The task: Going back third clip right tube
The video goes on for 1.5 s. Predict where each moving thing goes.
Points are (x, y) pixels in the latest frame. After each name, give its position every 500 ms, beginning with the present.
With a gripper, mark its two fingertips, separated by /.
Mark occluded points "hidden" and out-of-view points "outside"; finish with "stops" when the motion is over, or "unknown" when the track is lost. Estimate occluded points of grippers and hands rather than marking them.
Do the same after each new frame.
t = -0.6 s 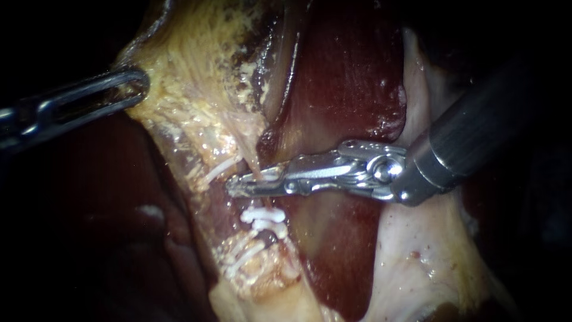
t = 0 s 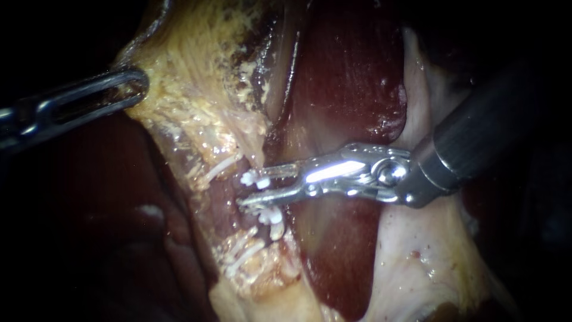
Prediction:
right gripper: (246, 174)/(239, 204) (248, 183)/(242, 219) (292, 167)/(291, 213) (337, 151)/(341, 207)

